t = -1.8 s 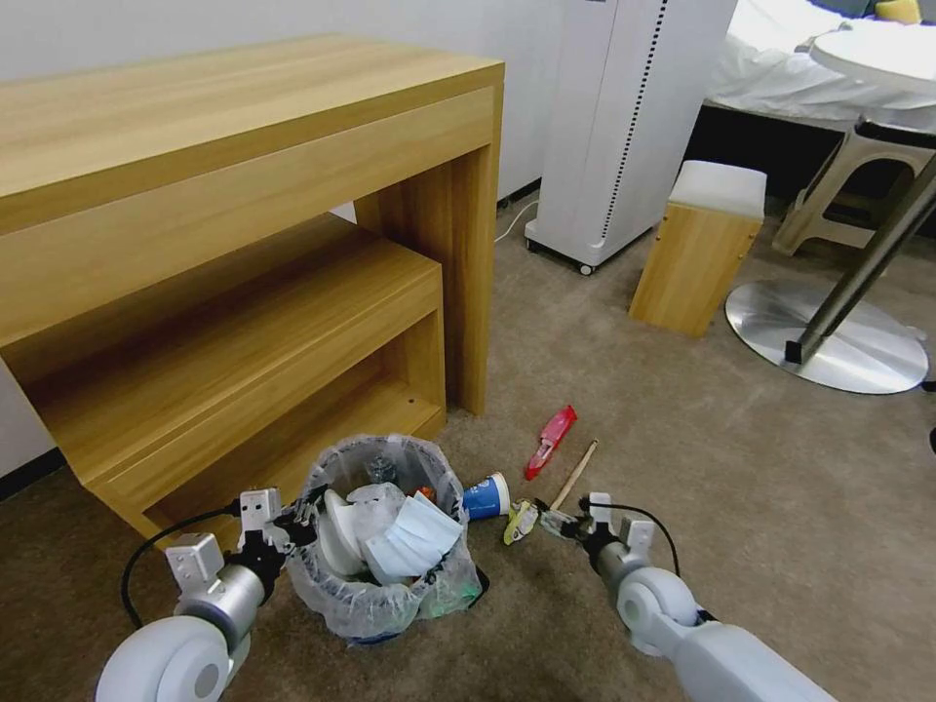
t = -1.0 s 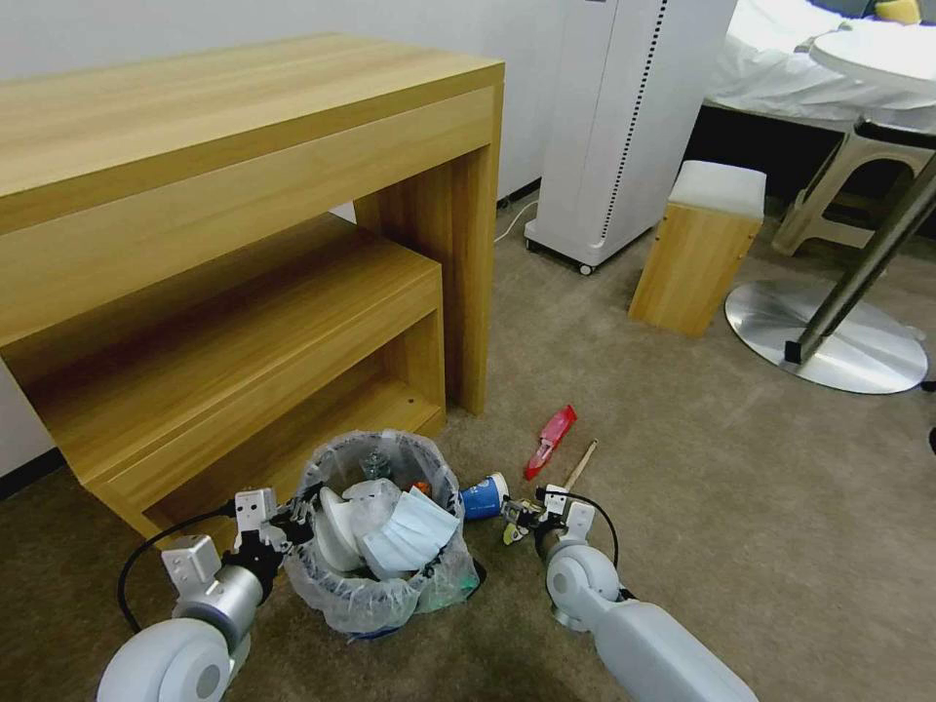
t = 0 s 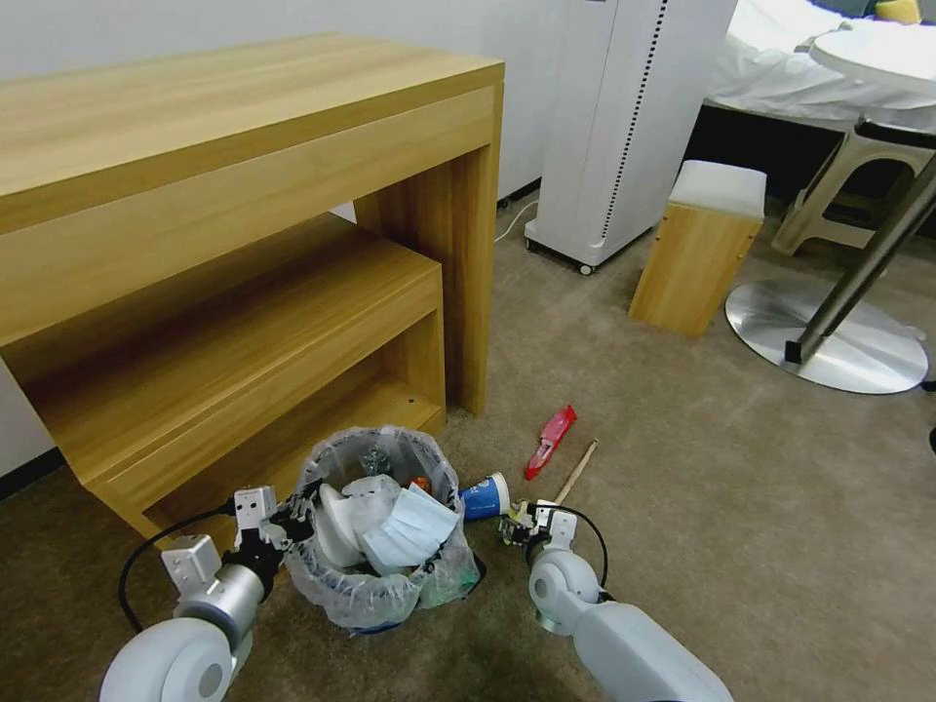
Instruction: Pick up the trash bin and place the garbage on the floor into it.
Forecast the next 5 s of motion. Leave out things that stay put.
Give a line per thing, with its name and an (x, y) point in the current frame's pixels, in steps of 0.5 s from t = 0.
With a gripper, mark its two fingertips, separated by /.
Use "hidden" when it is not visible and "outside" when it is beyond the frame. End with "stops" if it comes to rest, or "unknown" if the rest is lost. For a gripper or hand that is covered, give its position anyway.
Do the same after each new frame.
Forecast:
yellow snack wrapper: (522, 521) (528, 516) (534, 512) (563, 469) (518, 429) (467, 430) (434, 423) (424, 447) (429, 466) (418, 481) (412, 481)
robot's right gripper: (548, 526)/(506, 516) (546, 525)/(512, 517) (541, 523)/(533, 522) (564, 478)/(564, 478) (545, 434)/(544, 434) (487, 434)/(487, 434) (434, 430)/(434, 430) (438, 454)/(436, 457) (449, 437)/(431, 460) (493, 403)/(463, 434) (601, 405)/(565, 414)

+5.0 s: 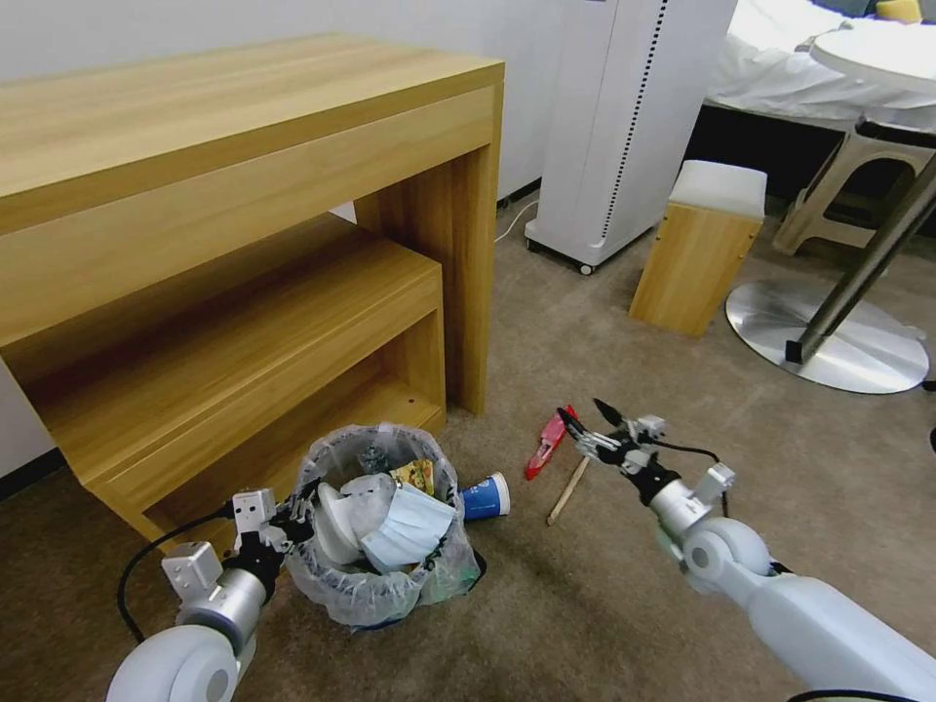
blue paper cup: (484, 499) (484, 499) (484, 499) (484, 499) (484, 499) (484, 499) (484, 499) (482, 500) (484, 493) (496, 472) (496, 456)
robot's right gripper: (601, 405)/(565, 414) (595, 450)/(562, 454) (580, 462)/(552, 467) (541, 481)/(516, 490) (511, 482)/(489, 489) (518, 488)/(496, 495) (511, 496)/(488, 503) (497, 504)/(486, 510) (489, 512)/(489, 512) (520, 500)/(520, 500) (498, 464)/(498, 465)

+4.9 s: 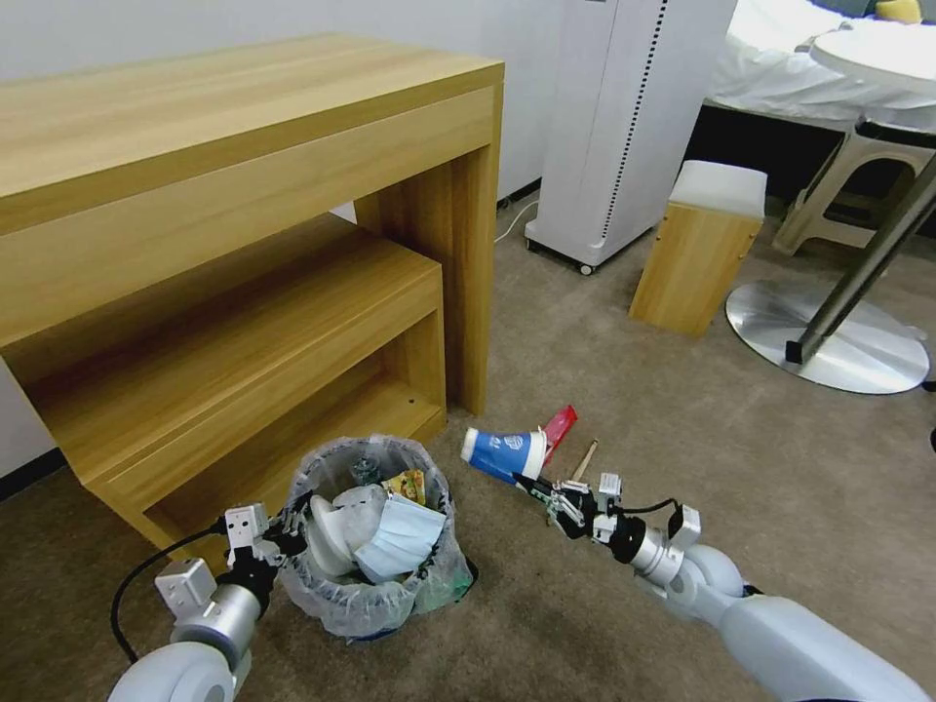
blue paper cup: (506, 455) (457, 461) (408, 468) (402, 479) (403, 484) (408, 487) (413, 502) (413, 503) (412, 513) (415, 519) (402, 521)
robot's right gripper: (511, 471)/(511, 472) (456, 444)/(456, 444) (420, 490)/(420, 491) (418, 499)/(418, 499) (418, 497)/(406, 522) (434, 481)/(414, 535) (442, 478)/(422, 526) (439, 462)/(420, 498) (427, 474)/(408, 511) (432, 466)/(413, 502) (502, 377)/(478, 406)

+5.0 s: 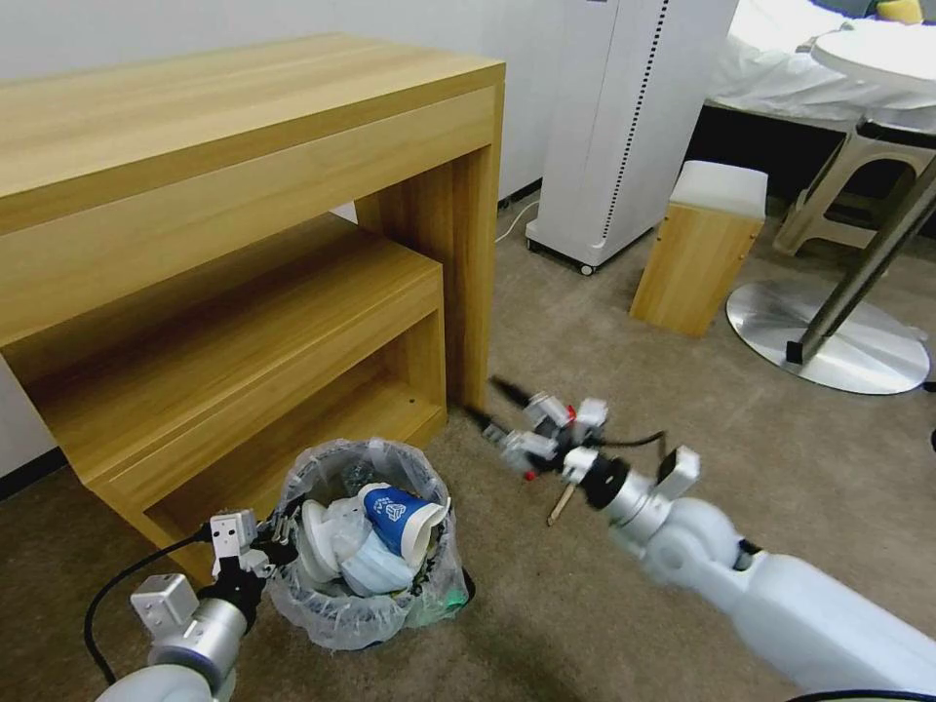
wrapped wooden chopsticks: (572, 483) (572, 483) (572, 483) (572, 483) (572, 483) (572, 483) (575, 484) (578, 478) (584, 420) (525, 350) (436, 327)
robot's right gripper: (502, 377)/(478, 406) (624, 392)/(587, 383) (642, 460)/(605, 436) (608, 491)/(572, 471) (588, 515)/(552, 496) (584, 513)/(551, 498) (578, 513)/(558, 505) (572, 511)/(572, 511) (581, 456)/(581, 456) (535, 402)/(535, 402) (463, 389)/(463, 389)

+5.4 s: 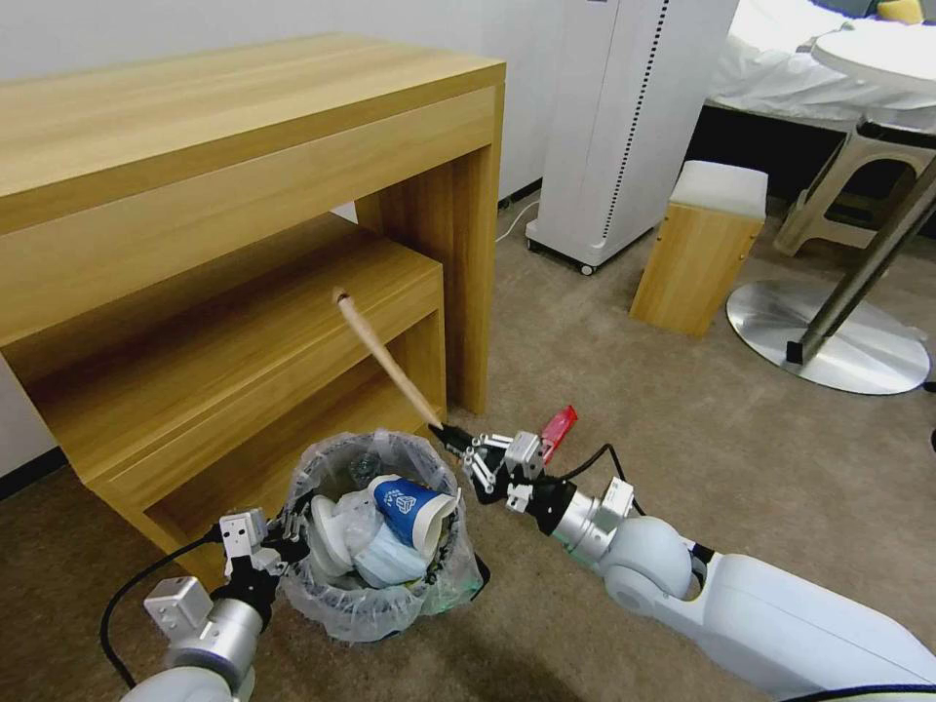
blue paper cup: (412, 512) (413, 508) (414, 504) (416, 499) (417, 492) (413, 490) (407, 490) (403, 495) (399, 500) (399, 509) (404, 513)
wrapped wooden chopsticks: (390, 366) (375, 397) (359, 429) (348, 455) (356, 454) (355, 460) (342, 502) (342, 510) (342, 518) (344, 525) (345, 528)
robot's right gripper: (433, 429)/(433, 429) (417, 466)/(417, 466) (404, 498)/(404, 498) (406, 511)/(406, 511) (408, 507)/(408, 507) (408, 495)/(399, 511) (415, 472)/(386, 523) (451, 392)/(404, 434) (600, 356)/(546, 367) (661, 358)/(604, 370) (660, 363)/(603, 377)

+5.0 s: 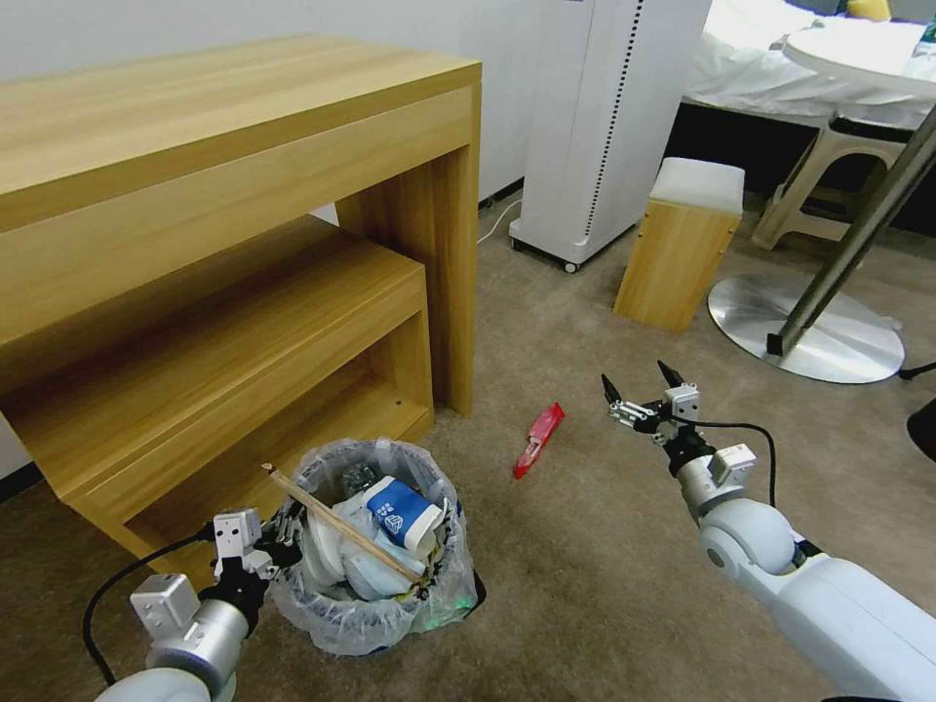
red plastic wrapper: (538, 439) (535, 439) (532, 443) (530, 460) stops
robot's right gripper: (660, 363)/(603, 377) (651, 362)/(595, 379) (647, 364)/(595, 379) (636, 367)/(589, 381) (641, 424)/(592, 418) (624, 466)/(580, 452) (597, 467)/(555, 452) (561, 470)/(521, 458) (557, 470)/(521, 461) (550, 470)/(522, 466) (537, 468)/(531, 467)

